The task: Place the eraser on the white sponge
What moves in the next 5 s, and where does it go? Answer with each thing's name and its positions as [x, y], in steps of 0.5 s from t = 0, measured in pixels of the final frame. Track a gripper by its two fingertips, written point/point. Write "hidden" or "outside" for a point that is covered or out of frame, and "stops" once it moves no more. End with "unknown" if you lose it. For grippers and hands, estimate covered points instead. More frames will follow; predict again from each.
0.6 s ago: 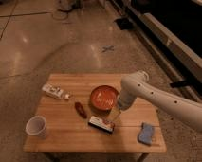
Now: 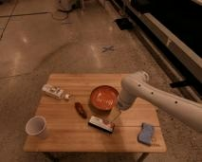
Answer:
black and white eraser: [101, 124] [101, 124] [101, 124] [101, 124] [101, 124] [101, 124] [101, 125] [102, 125] [111, 121] [125, 117] [137, 118]
robot gripper: [111, 123]/[107, 119] [111, 123]/[107, 119] [111, 123]/[107, 119] [110, 123]/[107, 119] [106, 127]/[106, 119] [102, 131]/[104, 120] [98, 133]/[103, 121] [101, 130]/[104, 122] [109, 126]/[112, 119] [123, 120]/[127, 114] [135, 122]/[139, 115]

